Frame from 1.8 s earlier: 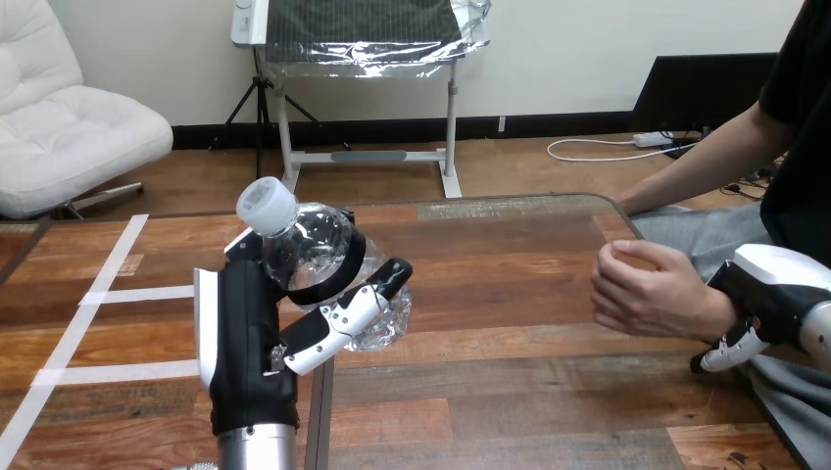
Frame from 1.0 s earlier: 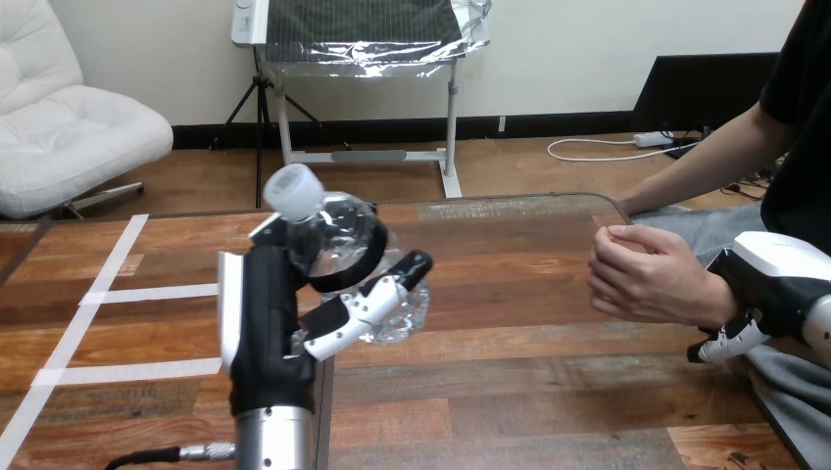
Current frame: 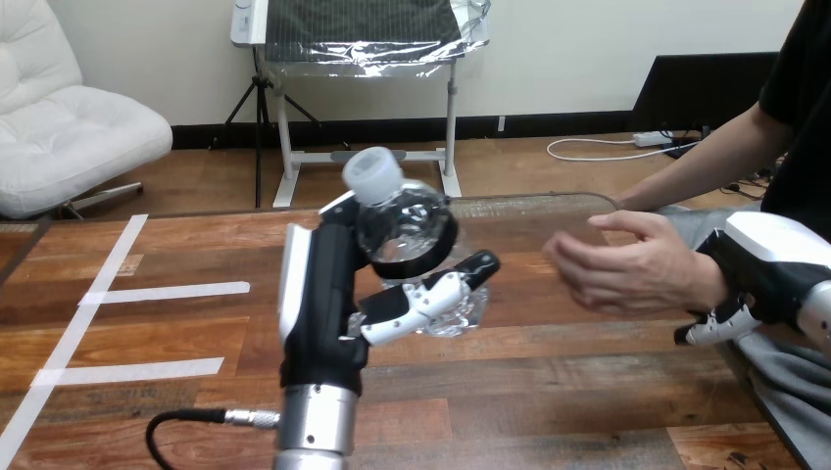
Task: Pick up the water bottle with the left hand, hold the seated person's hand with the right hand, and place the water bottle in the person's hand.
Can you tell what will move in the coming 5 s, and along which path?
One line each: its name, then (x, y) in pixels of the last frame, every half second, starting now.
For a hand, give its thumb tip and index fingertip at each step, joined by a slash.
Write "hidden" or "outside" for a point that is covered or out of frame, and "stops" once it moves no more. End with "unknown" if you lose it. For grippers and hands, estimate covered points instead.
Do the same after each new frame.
clear plastic water bottle: (418, 244) (451, 241) (478, 240) (498, 244) (516, 248) (522, 256) (520, 265) stops
left robot hand: (493, 260)/(447, 201) (527, 262)/(482, 200) (555, 266)/(513, 199) (576, 272)/(535, 201) (595, 278)/(555, 204) (601, 286)/(563, 213) (598, 294)/(557, 223) (596, 299)/(553, 229) (599, 300)/(557, 231) stops
right robot hand: (677, 336)/(692, 254) (661, 329)/(676, 244) (646, 325)/(660, 237) (632, 326)/(644, 235) (619, 327)/(629, 233) (614, 328)/(618, 234) (613, 331)/(613, 238) stops
person's hand: (590, 221)/(553, 239) (564, 226)/(546, 282) (547, 229)/(541, 316) (546, 227)/(541, 335) (547, 227)/(541, 352) (551, 236)/(544, 351) (546, 248)/(517, 350) (542, 254)/(499, 353) stops

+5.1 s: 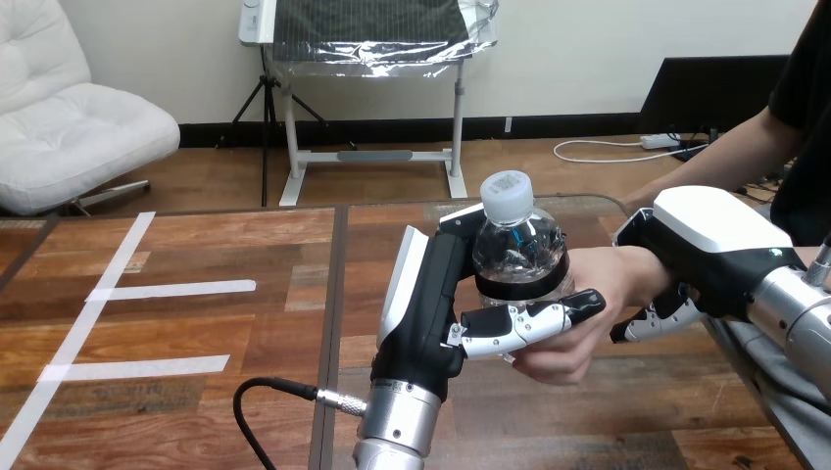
clear plastic water bottle: (522, 271) (526, 273) (552, 274) (569, 277) (576, 284) (583, 286) (582, 284) (572, 272) (562, 263) (564, 254) (581, 241)
left robot hand: (601, 300)/(561, 231) (605, 306)/(564, 221) (634, 307)/(575, 187) (661, 307)/(573, 152) (684, 312)/(588, 142) (684, 310)/(588, 138) (682, 306)/(585, 137) (684, 299)/(584, 131) (682, 270)/(587, 111) (642, 235)/(561, 84) (561, 221)/(500, 83)
right robot hand: (613, 334)/(615, 243) (623, 340)/(622, 244) (635, 344)/(621, 249) (642, 346)/(619, 245) (643, 348)/(617, 242) (644, 348)/(621, 240) (645, 343)/(618, 236) (641, 335)/(615, 225) (634, 314)/(610, 203) (610, 275)/(599, 168) (585, 235)/(584, 139)
person's hand: (545, 256)/(504, 354) (549, 257)/(510, 356) (568, 261)/(525, 355) (582, 264)/(538, 353) (588, 269)/(542, 355) (594, 271)/(546, 354) (591, 272)/(546, 350) (579, 267)/(540, 340) (568, 263)/(535, 328) (568, 258)/(537, 312) (583, 250)/(550, 288)

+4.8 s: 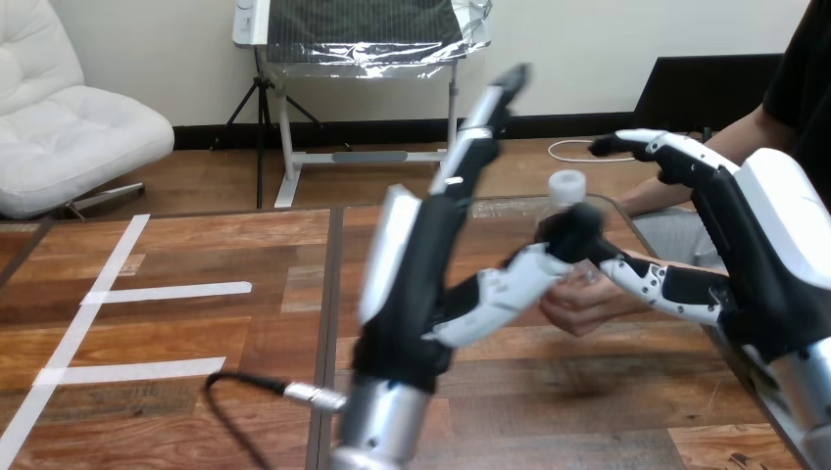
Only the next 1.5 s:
clear plastic water bottle: (570, 247) (598, 232) (621, 221) (639, 222)
left robot hand: (593, 213)/(526, 67) (512, 232)/(460, 106) (443, 245)/(407, 127) (402, 272)/(377, 162)
right robot hand: (590, 248)/(591, 148) (577, 216)/(575, 127) (566, 209)/(548, 130) (552, 225)/(523, 156)
person's hand: (573, 254)/(541, 297) (598, 244)/(562, 275) (619, 237)/(584, 262) (637, 237)/(601, 266)

